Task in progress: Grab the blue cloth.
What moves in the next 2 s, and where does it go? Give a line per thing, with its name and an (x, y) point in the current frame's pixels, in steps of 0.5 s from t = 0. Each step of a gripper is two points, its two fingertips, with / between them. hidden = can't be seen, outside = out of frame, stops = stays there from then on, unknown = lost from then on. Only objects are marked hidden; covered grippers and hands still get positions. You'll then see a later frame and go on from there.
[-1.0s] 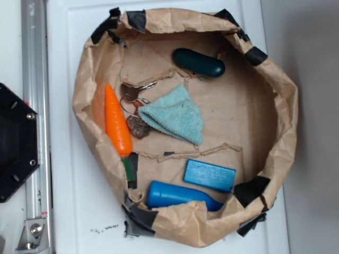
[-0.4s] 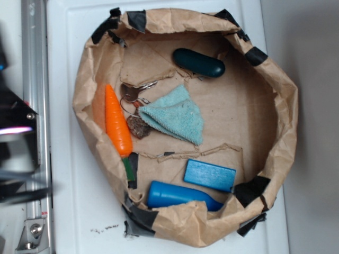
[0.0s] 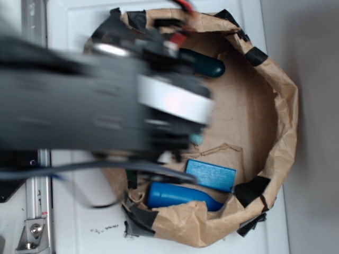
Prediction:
light blue cloth: (175, 114) (175, 114) (171, 114) (178, 109) (185, 103)
orange toy carrot: (119, 128) (119, 128) (115, 131) (114, 135) (113, 138)
brown rock: hidden (139, 126) (133, 126) stops
robot's right gripper: (166, 81)/(160, 147) (199, 100)/(184, 149) (165, 109)/(152, 147) (167, 114)/(162, 132) (171, 94)/(168, 109)

